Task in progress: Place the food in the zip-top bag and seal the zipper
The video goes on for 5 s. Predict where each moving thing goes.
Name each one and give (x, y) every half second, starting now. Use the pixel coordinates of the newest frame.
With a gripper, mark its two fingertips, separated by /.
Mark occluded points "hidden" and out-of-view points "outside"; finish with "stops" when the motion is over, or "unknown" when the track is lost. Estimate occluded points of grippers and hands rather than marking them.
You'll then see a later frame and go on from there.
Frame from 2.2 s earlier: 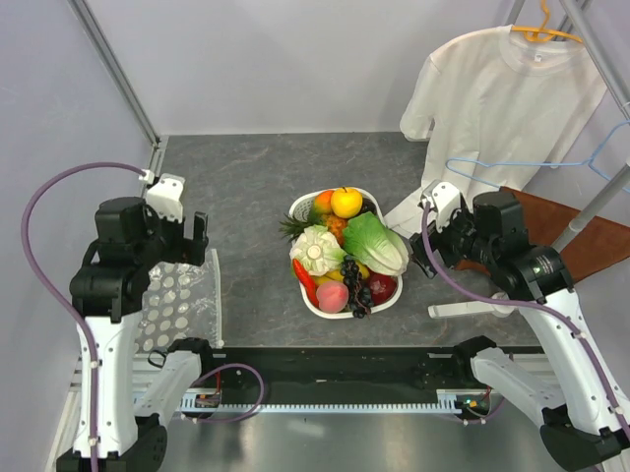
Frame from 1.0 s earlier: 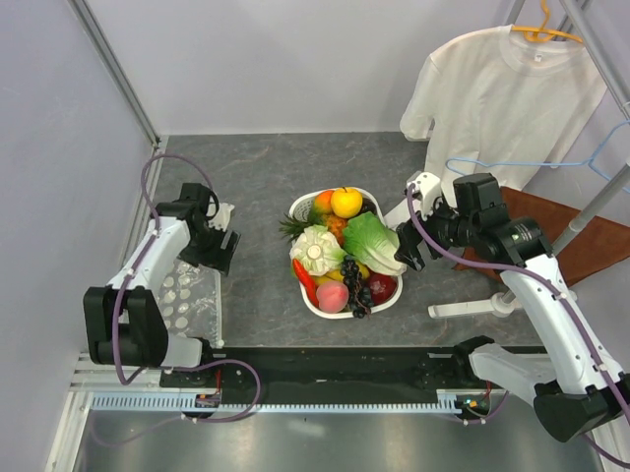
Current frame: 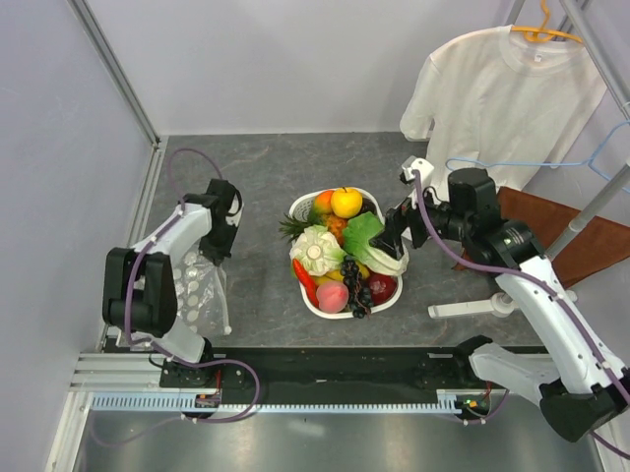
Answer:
clear dotted zip-top bag: (181, 294) (215, 250) (242, 228) (244, 234) (260, 229) (259, 208) (246, 217) (235, 224) (234, 237) (234, 242) (234, 244)
robot's left gripper: (218, 264)/(218, 264) (224, 203)/(224, 203) (237, 198)/(237, 198) (241, 201)/(241, 201) (241, 202)/(241, 202) (211, 208)/(242, 210) (212, 222)/(236, 220) (187, 208)/(187, 208) (208, 243)/(208, 243) (218, 240)/(218, 240) (221, 241)/(221, 241)
robot's right gripper: (371, 240)/(392, 217) (295, 201)/(315, 189) (241, 223)/(257, 211) (252, 220)/(265, 212) (255, 217)/(255, 217) (258, 194)/(258, 194) (240, 197)/(240, 197) (263, 213)/(263, 213) (263, 223)/(273, 214) (303, 218)/(327, 190) (345, 208)/(371, 188)

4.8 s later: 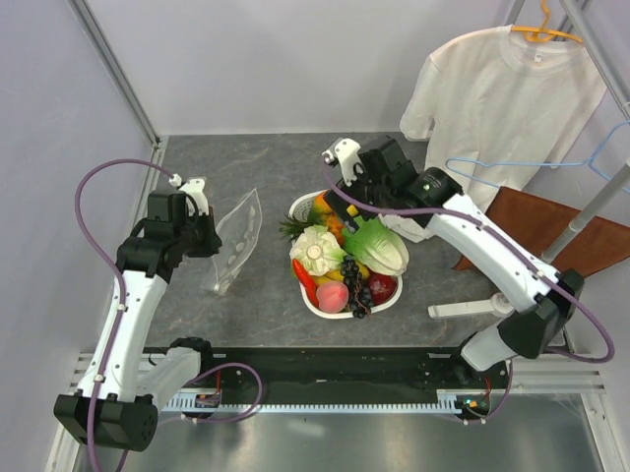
clear dotted zip-top bag: (234, 244) (234, 244) (234, 244) (234, 244) (235, 244) (233, 252) (235, 261) (245, 261) (251, 257) stops
round yellow fruit: (345, 202) (345, 202) (346, 202) (348, 203) (324, 183) (248, 219) (255, 224) (248, 260) (247, 269) stops
robot's left gripper: (220, 241)/(220, 241) (222, 241)/(222, 241) (223, 241)/(223, 241) (223, 241)/(223, 241) (227, 242)/(227, 242) (237, 240)/(237, 240) (241, 241)/(241, 241) (246, 240)/(246, 240) (246, 245)/(246, 245) (245, 248)/(245, 248) (246, 250)/(246, 250)
robot's right gripper: (340, 219)/(365, 193) (333, 203)/(359, 187) (333, 211)/(358, 196) (338, 212)/(359, 199) (326, 195)/(346, 180) (241, 240)/(252, 212) (255, 242)/(269, 217) (255, 235)/(270, 201) (352, 224)/(373, 198) (350, 233)/(370, 210) (359, 247)/(370, 235)

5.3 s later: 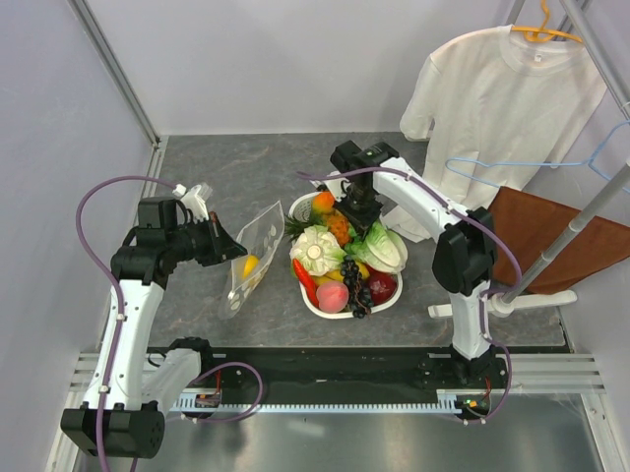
clear dotted zip-top bag: (252, 257) (252, 257) (253, 257) (256, 259) (257, 262) (256, 264) (251, 267) (248, 272) (260, 274) (253, 275) (254, 272)
round yellow fruit: (247, 269) (247, 269) (249, 269) (257, 271) (261, 272) (256, 269) (249, 269) (243, 274) (250, 286) (235, 295) (234, 288)
green lettuce head: (378, 246) (377, 206) (332, 173) (280, 166) (267, 175) (267, 190) (269, 209) (266, 230) (266, 238) stops
robot's left gripper: (246, 250)/(246, 250) (246, 250)/(246, 250) (247, 246)/(247, 246) (248, 236)/(248, 236) (246, 236)/(246, 236) (246, 234)/(246, 234) (248, 234)/(248, 234) (250, 238)/(250, 238) (246, 234)/(246, 234) stops
robot's right gripper: (363, 237)/(363, 237) (371, 197)/(371, 197) (348, 131)/(348, 131) (294, 147)/(294, 147) (281, 158)/(281, 158) (297, 189)/(297, 189) (279, 190)/(279, 190) (265, 220)/(271, 220) (294, 171)/(311, 170) (306, 219)/(315, 219) (296, 241)/(297, 241)

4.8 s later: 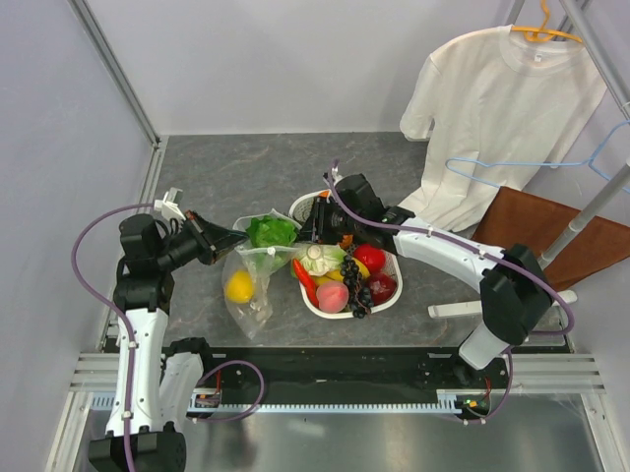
clear dotted zip-top bag: (256, 272) (249, 264) (244, 247) (256, 250) (256, 256) (252, 256) (248, 247) (250, 255) stops
round yellow fruit: (239, 286) (231, 283) (235, 267) (264, 262) (264, 264) (264, 264) hidden hidden hidden hidden hidden
green lettuce head: (268, 243) (256, 235) (240, 221) (251, 235) (250, 246) (248, 249) (247, 250) (254, 260) stops
robot's left gripper: (247, 234)/(247, 234) (236, 222)/(236, 222) (221, 227)/(221, 227) (215, 233)/(215, 234) (209, 239)/(232, 246) (207, 221)/(222, 225) (217, 217)/(217, 217) (223, 234)/(223, 234) (205, 232)/(231, 238) (220, 247)/(236, 251) (224, 228)/(224, 228)
robot's right gripper: (295, 239)/(302, 240) (288, 220)/(288, 220) (275, 201)/(275, 201) (270, 207)/(270, 207) (278, 236)/(278, 236) (278, 235)/(278, 235) (270, 221)/(270, 221) (271, 231)/(271, 231) (266, 221)/(266, 221) (267, 219)/(267, 219) (270, 217)/(270, 217)

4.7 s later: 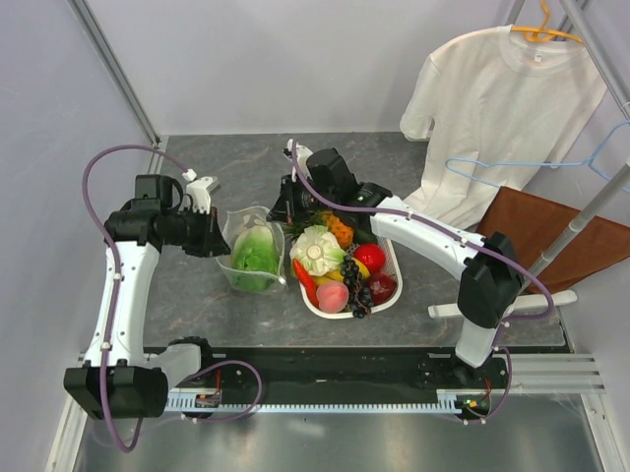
clear dotted zip-top bag: (253, 253) (255, 256) (256, 258) (256, 258) (256, 258) (255, 259) (254, 259) (255, 259) (257, 262) stops
pink peach: (332, 296) (332, 296) (332, 296) hidden hidden hidden hidden (248, 251) (252, 243) (256, 234) hidden
robot's left gripper: (230, 250)/(230, 250) (229, 242)/(229, 242) (232, 245)/(232, 245) (234, 244)/(234, 244) (234, 245)/(234, 245) (234, 247)/(234, 247) (234, 247)/(234, 247) (240, 244)/(240, 244) (242, 240)/(242, 240) (246, 242)/(246, 242) (248, 241)/(248, 241)
robot's right gripper: (269, 218)/(269, 218) (272, 217)/(272, 217) (293, 215)/(310, 202) (322, 309)/(317, 270) (330, 322)/(317, 287) (340, 316)/(328, 284) (328, 306)/(320, 277) (257, 263)/(259, 228) (256, 238)/(264, 209) (249, 248)/(257, 214) (281, 232)/(296, 204)

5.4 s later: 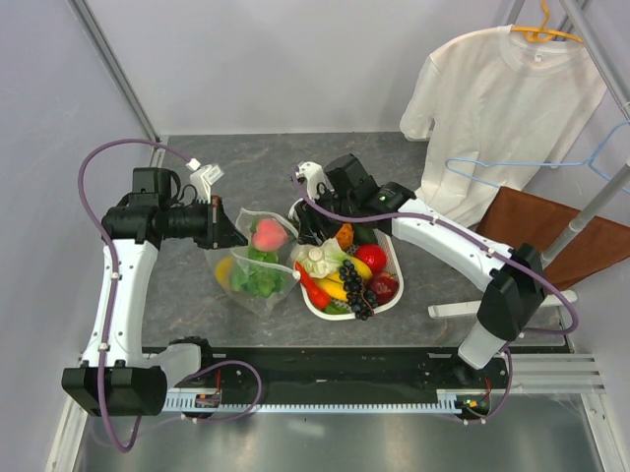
clear dotted zip-top bag: (254, 263) (258, 262) (258, 246) (255, 252) (248, 254) stops
pink peach: (269, 235) (269, 233) (262, 223) (260, 230) (249, 227) stops
robot's left gripper: (248, 241)/(248, 241) (247, 241)/(247, 241) (233, 233)/(233, 233) (232, 240)/(232, 240) (233, 240)/(233, 240) stops
robot's right gripper: (299, 241)/(309, 230) (297, 241)/(297, 241) (282, 232)/(282, 232) (274, 223)/(274, 223) (279, 231)/(292, 215) (354, 211)/(370, 182) (364, 230)/(364, 198) (361, 222)/(360, 203) (358, 211)/(358, 188) (361, 222)/(359, 192) (364, 224)/(360, 198)

